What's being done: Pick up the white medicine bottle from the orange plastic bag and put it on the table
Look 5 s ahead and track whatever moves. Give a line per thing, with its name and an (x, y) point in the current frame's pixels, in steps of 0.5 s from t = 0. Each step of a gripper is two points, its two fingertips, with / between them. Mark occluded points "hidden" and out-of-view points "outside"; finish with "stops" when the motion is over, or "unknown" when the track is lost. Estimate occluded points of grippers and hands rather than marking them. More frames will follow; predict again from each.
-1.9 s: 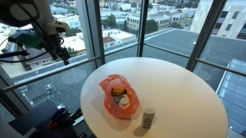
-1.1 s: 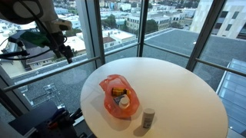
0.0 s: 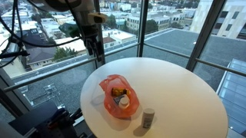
gripper: (99, 61)/(92, 56) (103, 67)/(96, 60) (110, 71)/(103, 63) (120, 80)/(113, 71) (125, 91)/(120, 80) (125, 93)/(120, 82) (125, 96)/(119, 84) (125, 99)/(119, 87) (127, 104)/(121, 91) stops

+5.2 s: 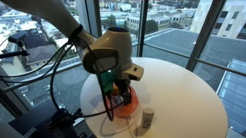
white medicine bottle: (124, 102) (123, 99) (122, 93) (122, 87) (127, 86) (130, 95) (129, 110) (127, 118) (130, 123) stops
gripper: (126, 105)/(121, 95) (126, 101)/(123, 95) (124, 92)/(121, 87) (124, 84)/(121, 78) (130, 83)/(126, 76) (136, 92)/(132, 84) (134, 108)/(131, 98) (129, 118)/(127, 107) (133, 124)/(131, 113) (135, 127)/(132, 116) (134, 125)/(129, 110)

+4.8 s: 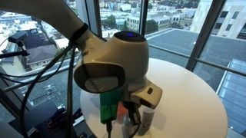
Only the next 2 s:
gripper: (133, 125)/(130, 113) (134, 123)/(128, 105) (129, 109)/(121, 93) (119, 87)/(111, 75) (115, 68)/(108, 59)

